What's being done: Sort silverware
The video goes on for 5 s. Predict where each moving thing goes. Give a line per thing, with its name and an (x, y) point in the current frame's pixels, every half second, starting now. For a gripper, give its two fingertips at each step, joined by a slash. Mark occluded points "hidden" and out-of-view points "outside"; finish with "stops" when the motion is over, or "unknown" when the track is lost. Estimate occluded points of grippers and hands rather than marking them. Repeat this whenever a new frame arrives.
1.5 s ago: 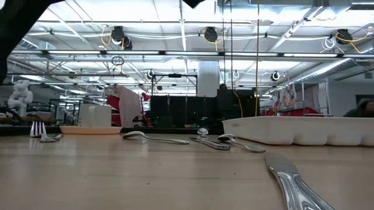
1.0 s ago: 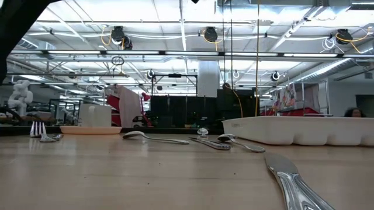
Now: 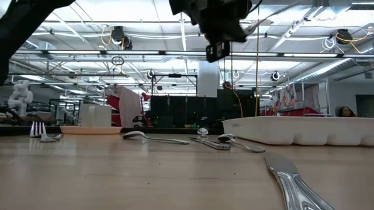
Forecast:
silver fork: (264, 20) (268, 23) (271, 26) (273, 29) (275, 35) (282, 54) (286, 81) (284, 98) (280, 107) (279, 110) (279, 111)
robot's left gripper: (243, 39)/(243, 39) (231, 53)/(231, 52) (234, 51)/(234, 50) (236, 52)/(236, 51) (229, 56)/(229, 44) (218, 39)/(220, 27) (220, 30)/(223, 16) (226, 25)/(230, 12) (227, 25)/(231, 11) (226, 28)/(230, 15) (226, 28)/(229, 16)
robot's right gripper: outside outside/(295, 10) (305, 20)/(294, 36) (300, 33)/(300, 34) (297, 41)/(297, 42) (299, 58)/(299, 58) (285, 78)/(285, 78) (286, 94)/(286, 94) (280, 101)/(280, 101) (281, 107)/(281, 107) (280, 106)/(285, 112)

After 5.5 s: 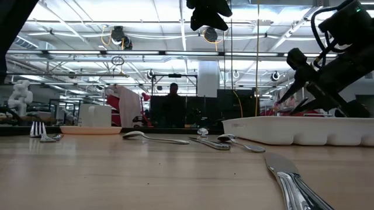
silver spoon: (155, 138) (155, 138) (155, 138) (155, 138) (155, 138) (155, 138) (154, 138) (174, 116) hidden hidden hidden
silver table knife: (210, 143) (210, 143) (210, 143) (210, 143) (210, 143) (210, 143) (210, 143) (223, 143) stops
silver spoon: (240, 143) (240, 143) (240, 143) (240, 143) (240, 143) (240, 143) (240, 143) (245, 143) (248, 143) (252, 143) (252, 143)
robot's left gripper: (226, 28)/(229, 16) (226, 28)/(229, 16) (225, 29)/(228, 17) (166, 92)/(164, 89) (161, 126)/(152, 131) (153, 131)/(141, 134) (140, 147)/(133, 149) (168, 120)/(168, 120) (194, 31)/(194, 31) outside outside
robot's right gripper: (280, 107)/(289, 118) (289, 121)/(299, 130) (281, 76)/(289, 85) (327, 62)/(333, 68) (326, 71)/(330, 75) (328, 70)/(332, 75) (330, 70)/(334, 74) (291, 48)/(297, 55) outside/(268, 10) outside outside

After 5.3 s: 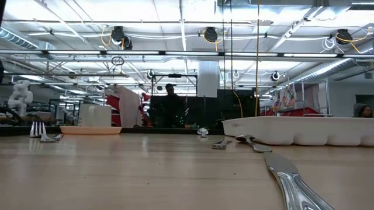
silver spoon: hidden hidden hidden hidden hidden hidden hidden hidden (307, 36) (301, 71) (303, 87)
robot's right gripper: outside outside outside outside outside outside outside (280, 2)/(280, 2) (329, 27)/(329, 27) (308, 55)/(308, 55) (305, 68)/(305, 68)

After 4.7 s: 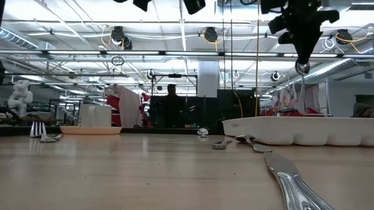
silver spoon: (302, 86) (303, 88) (344, 106) (342, 114) (329, 119) hidden hidden hidden hidden hidden hidden
robot's left gripper: outside outside outside outside outside (203, 1)/outside (202, 2)/outside outside outside (44, 38)/(53, 27) (88, 53)/(93, 37)
robot's right gripper: (305, 63)/(305, 63) (305, 71)/(305, 71) (343, 93)/(343, 93) (342, 96)/(342, 96) (319, 112)/(319, 112) (314, 123)/(313, 123) (310, 123)/(303, 124) (267, 72)/(264, 74) outside/(266, 3) outside/(269, 7) outside/(274, 10)

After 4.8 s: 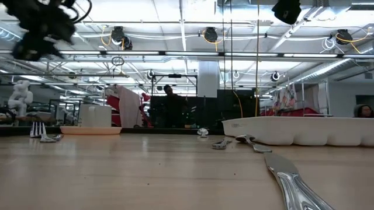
silver fork: hidden hidden hidden hidden hidden hidden hidden (207, 38) (230, 51) (261, 76) (266, 98)
robot's left gripper: (63, 60)/(72, 48) (32, 79)/(43, 61) outside outside outside outside (99, 29)/(99, 29) (180, 22)/(180, 21) (231, 43)/(231, 43) (257, 72)/(257, 72) (257, 86)/(257, 86)
robot's right gripper: outside/(273, 10) outside/(275, 9) outside/(275, 9) outside/(275, 9) outside/(274, 9) outside/(274, 8) outside/(274, 4) outside outside outside outside

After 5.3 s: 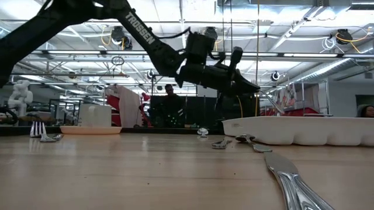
silver fork: (268, 98) (270, 107) hidden hidden hidden hidden hidden hidden hidden hidden hidden
robot's left gripper: (259, 87)/(260, 87) (265, 100)/(265, 100) (269, 110)/(269, 109) (267, 115)/(268, 113) (265, 119)/(270, 109) (265, 70)/(267, 58) (175, 17)/(179, 6) outside outside outside outside
robot's right gripper: outside outside outside outside outside outside outside (299, 12)/(291, 27) (311, 75)/(282, 79) (274, 51)/(223, 58) (360, 204)/(255, 187)

